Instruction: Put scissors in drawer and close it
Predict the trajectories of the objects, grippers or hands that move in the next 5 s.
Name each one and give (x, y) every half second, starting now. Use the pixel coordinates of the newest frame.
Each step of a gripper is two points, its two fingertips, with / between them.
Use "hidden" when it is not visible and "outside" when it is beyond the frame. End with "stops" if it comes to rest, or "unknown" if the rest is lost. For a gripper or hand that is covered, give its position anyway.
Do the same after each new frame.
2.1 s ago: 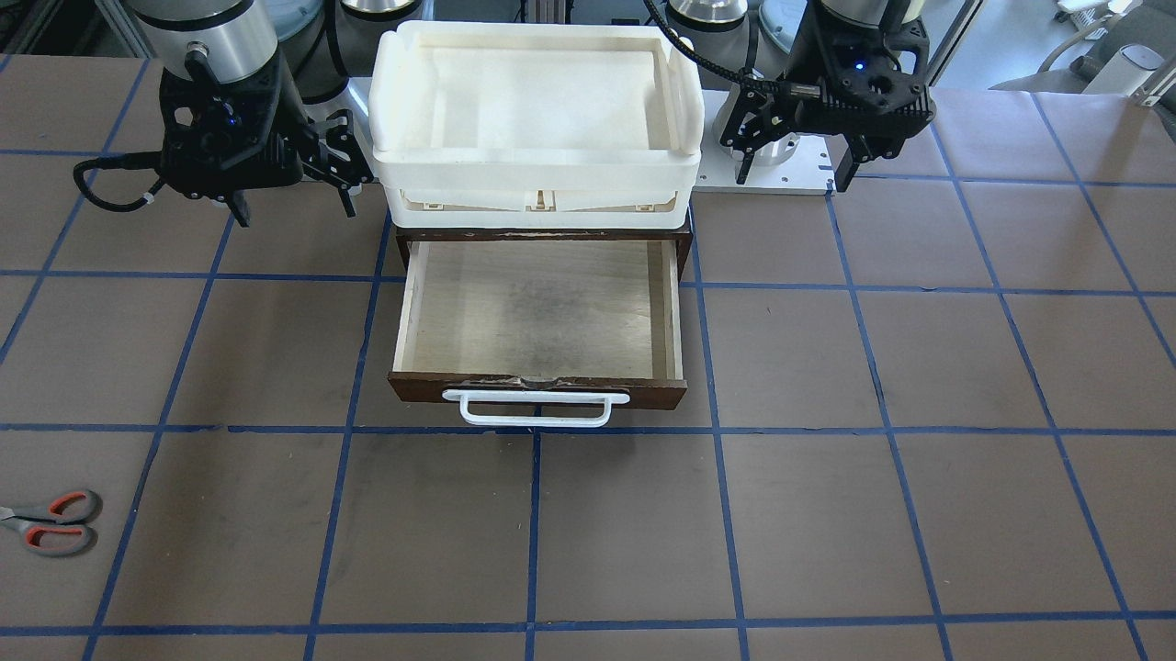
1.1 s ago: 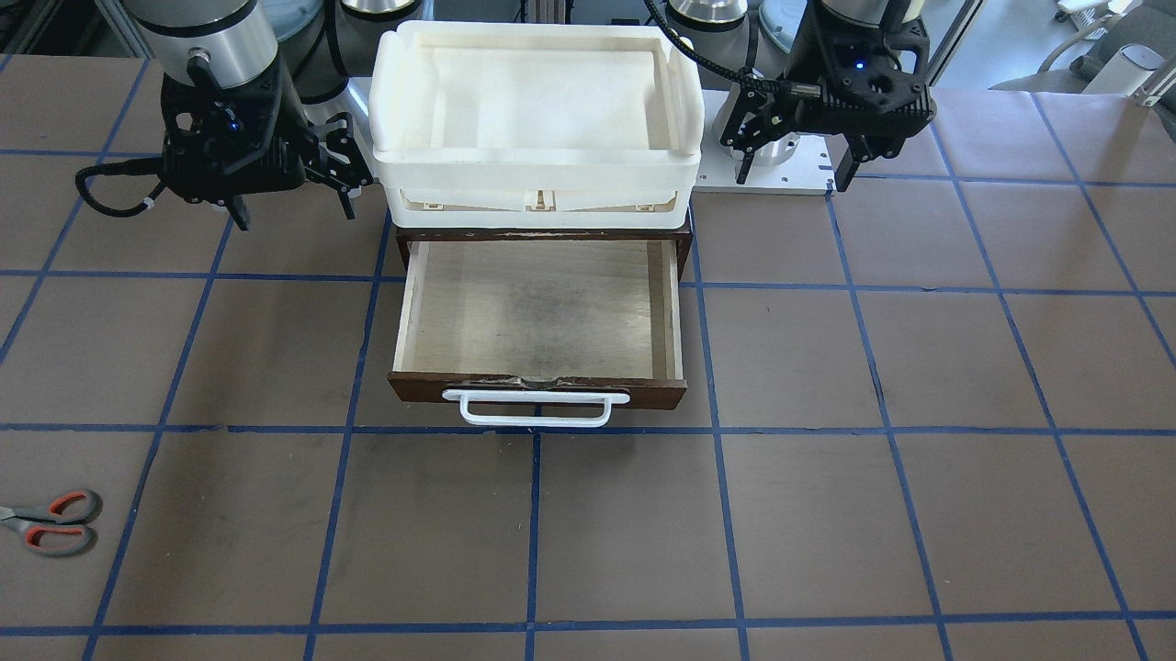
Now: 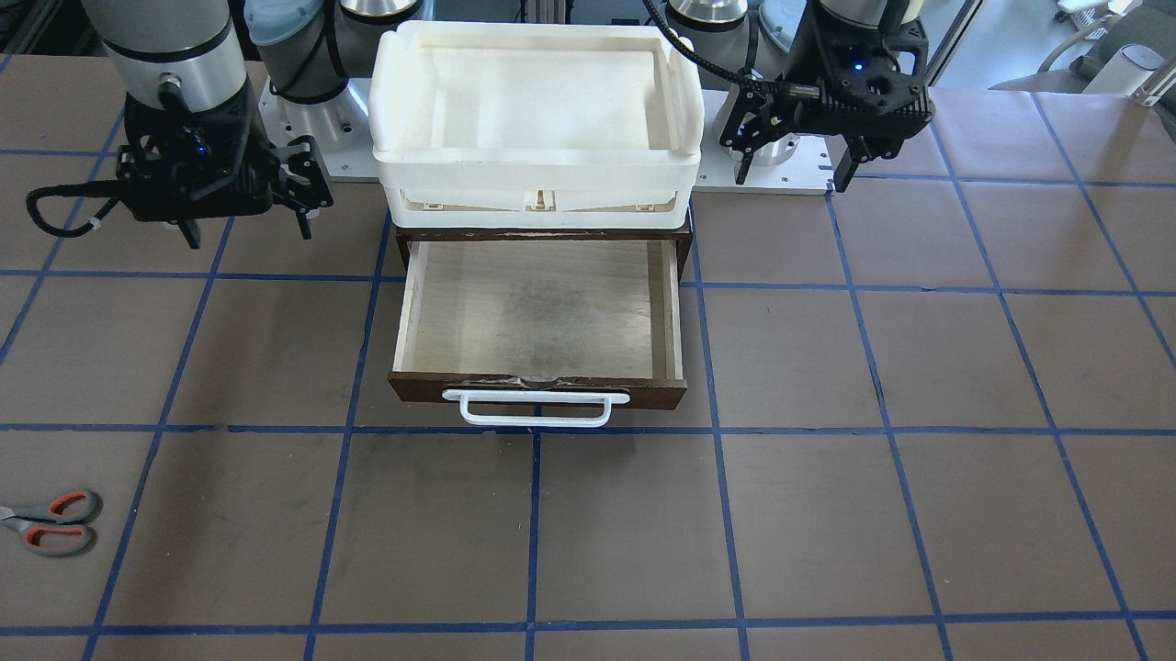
left gripper: (195, 248)/(307, 239) (116, 288)/(229, 261) (41, 328)/(152, 283) (19, 367)/(102, 317) (0, 408)/(56, 354) (0, 459)/(34, 410) (0, 504)/(18, 457) (0, 527)/(26, 474) (0, 540)/(28, 488) (0, 547)/(25, 499) (0, 540)/(0, 520)

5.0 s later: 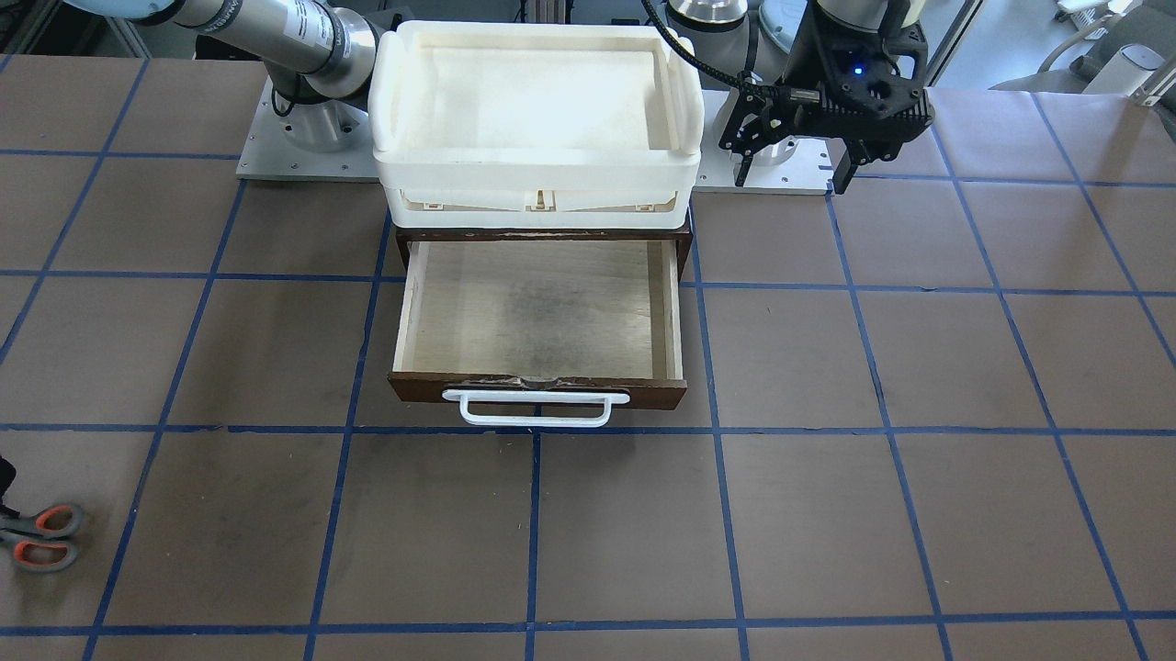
orange and gray scissors: (17, 533) (17, 533) (18, 533) (19, 529) (20, 522) (25, 515) (72, 492) (236, 429) (385, 376) (535, 323) (552, 324)
left gripper: (0, 540)/(0, 520) (0, 541)/(1, 520) (0, 541)/(3, 520) (0, 537)/(4, 517) (0, 529)/(4, 512) (2, 523)/(6, 507) (41, 507)/(48, 488) (196, 444)/(202, 425) (354, 393)/(358, 375) (512, 343)/(514, 325) (532, 339)/(534, 321)

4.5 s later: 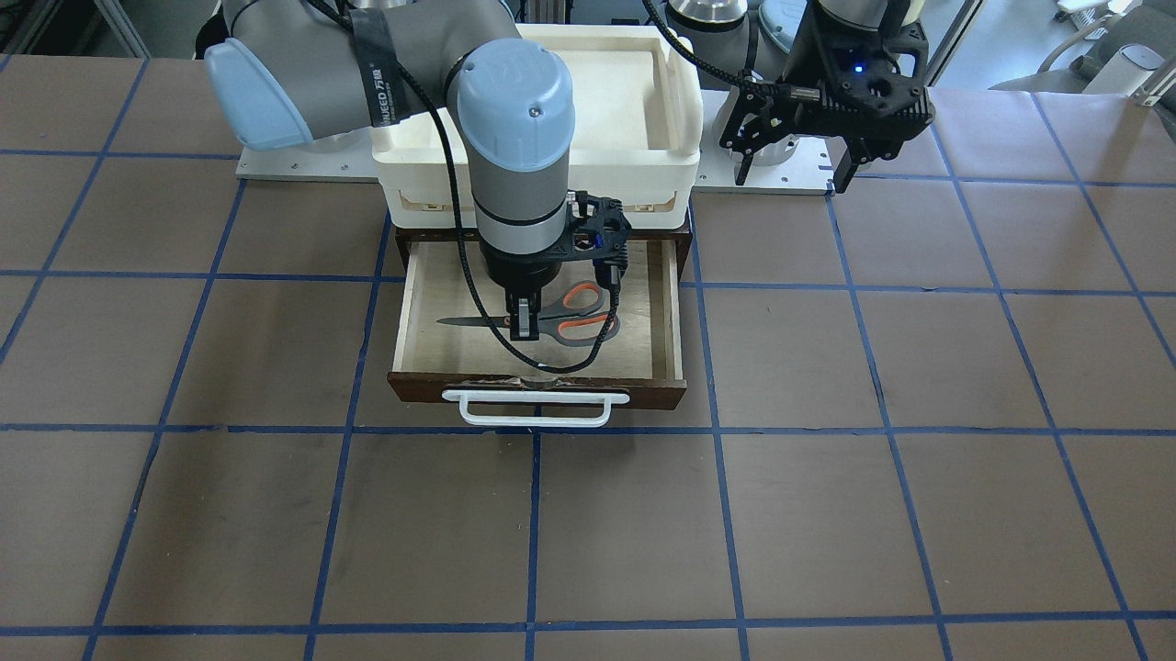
left gripper: (524, 340)/(526, 321) (532, 339)/(535, 321) (536, 338)/(542, 320) (472, 335)/(522, 307) (405, 329)/(495, 295) (327, 305)/(426, 294) (248, 282)/(356, 292) (226, 265)/(333, 277) (208, 247)/(313, 262) (220, 226)/(321, 240) (217, 218)/(320, 231)
right gripper: (741, 184)/(840, 191) (741, 184)/(840, 191) (740, 184)/(840, 192) (738, 193)/(838, 200) (730, 211)/(830, 218) (687, 280)/(788, 285) (643, 349)/(746, 353) (581, 411)/(688, 414) (520, 470)/(630, 473) (518, 455)/(627, 460) (520, 443)/(628, 448)

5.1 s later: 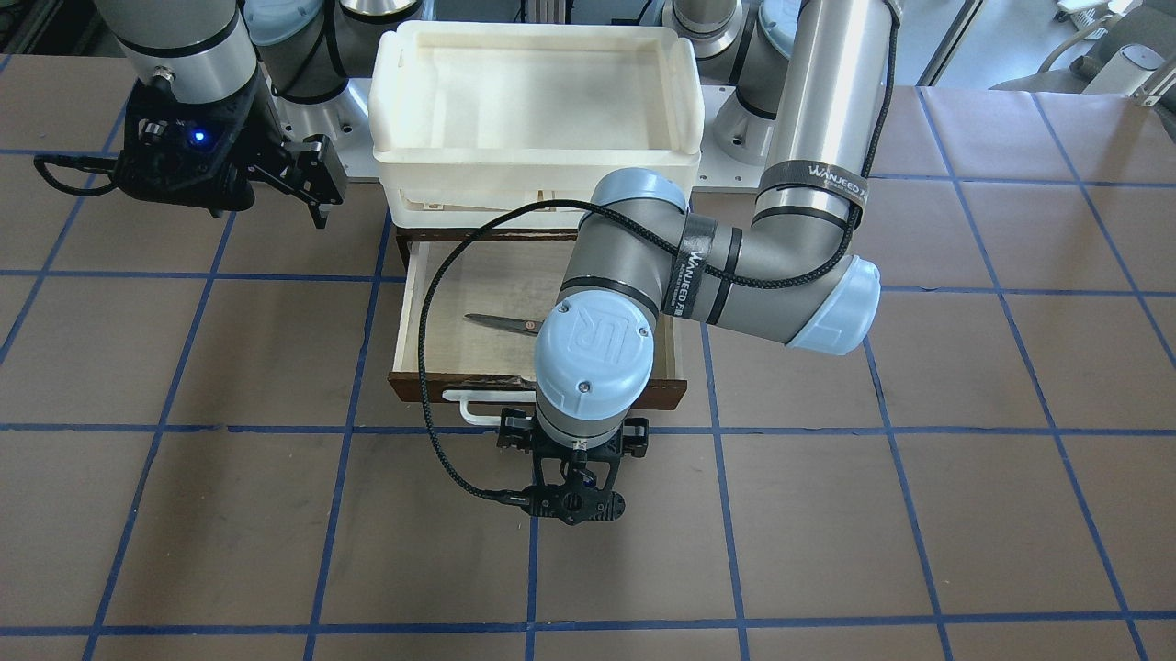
orange and gray scissors: (559, 329) (559, 329) (559, 329) (559, 327) (560, 323) (560, 317) (560, 309) stops
wooden drawer with white handle: (538, 323) (538, 323) (538, 323) (539, 322) (541, 317) (542, 312) (543, 305) stops
right gripper: (520, 441)/(628, 446) (517, 436)/(626, 442) (515, 431)/(623, 438) (513, 426)/(622, 433) (516, 418)/(625, 424) (519, 408)/(628, 414) (521, 394)/(630, 401) (522, 382)/(632, 391) (524, 374)/(632, 385) (524, 369)/(633, 380) (524, 362)/(634, 373)

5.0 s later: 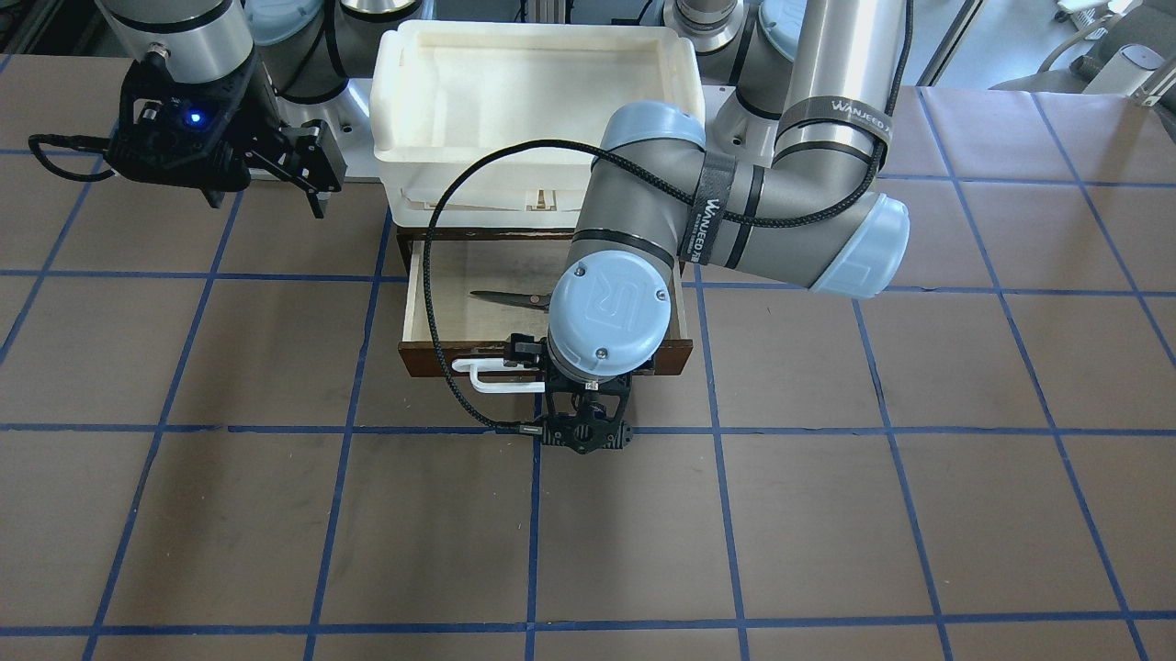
orange and gray scissors: (562, 303) (563, 295) (564, 287) (564, 279) (562, 273) (562, 272) (562, 273) (562, 274) (562, 274) (562, 270) (562, 261)
wooden drawer with white handle: (546, 297) (547, 290) (548, 283) (549, 276) (549, 269) (549, 270) (548, 271) (548, 272) (548, 272) (547, 268) (546, 261)
right gripper: (524, 364)/(634, 375) (527, 352)/(637, 362) (530, 340)/(641, 349) (534, 328)/(643, 338) (536, 319)/(645, 330) (545, 352)/(654, 362) (554, 391)/(664, 399) (553, 392)/(663, 399) (548, 375)/(657, 382) (544, 359)/(652, 366) (541, 347)/(648, 353)

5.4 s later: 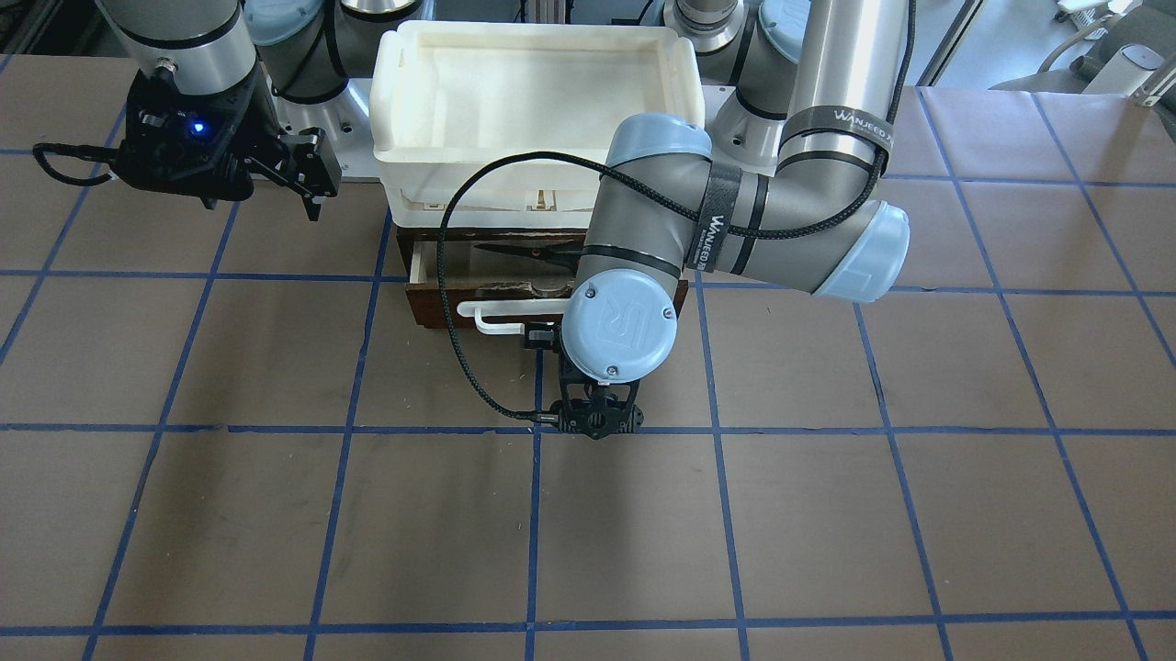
wooden drawer with white handle: (546, 255) (546, 251) (546, 249) (546, 248) (545, 244) (545, 239) stops
right gripper: (538, 338)/(645, 343) (540, 324)/(646, 330) (542, 313)/(649, 319) (545, 302)/(651, 310) (547, 294)/(653, 302) (549, 287)/(654, 294) (551, 280)/(656, 287) (551, 276)/(656, 283) (552, 273)/(658, 280) (579, 266)/(685, 272) (635, 257)/(737, 260)

